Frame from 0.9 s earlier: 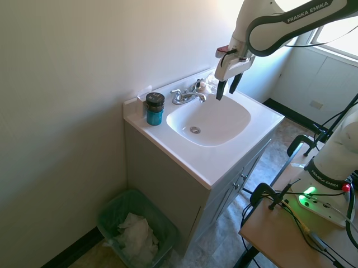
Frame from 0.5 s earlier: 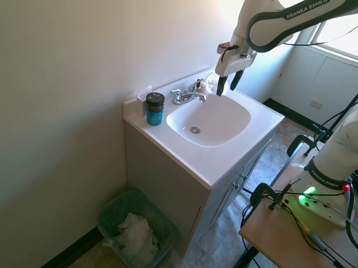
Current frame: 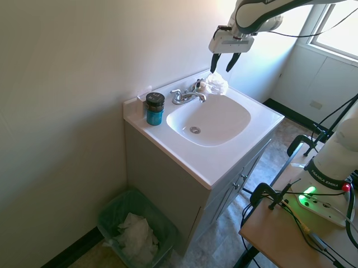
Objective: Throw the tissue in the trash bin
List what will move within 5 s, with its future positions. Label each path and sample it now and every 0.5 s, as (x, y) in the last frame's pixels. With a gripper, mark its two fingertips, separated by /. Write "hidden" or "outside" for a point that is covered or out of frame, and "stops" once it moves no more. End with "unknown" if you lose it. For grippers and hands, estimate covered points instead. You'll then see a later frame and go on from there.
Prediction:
crumpled white tissue: (216, 84) (216, 84) (216, 84) (216, 84) (216, 84) (216, 83) (215, 82) (214, 82) (219, 69) (206, 56) (172, 73)
gripper: (228, 69)/(214, 70) (233, 75)/(218, 74) (229, 77)/(214, 76) (226, 81)/(211, 80) (225, 84)/(211, 83) (223, 85)/(211, 84) (220, 84)/(213, 84) (217, 84)/(216, 84) (221, 69)/(220, 69) (205, 54)/(205, 54) (175, 70)/(175, 70)

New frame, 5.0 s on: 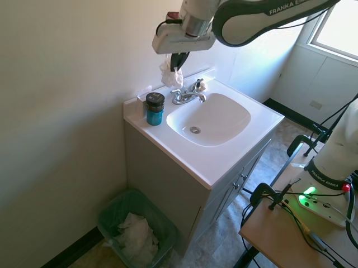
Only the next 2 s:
crumpled white tissue: (172, 73) (153, 103) (135, 133) (136, 149) (137, 163)
gripper: (175, 70)/(175, 70) (143, 98)/(143, 98) (137, 127)/(137, 127) (139, 139)/(139, 139) (140, 136)/(135, 140)

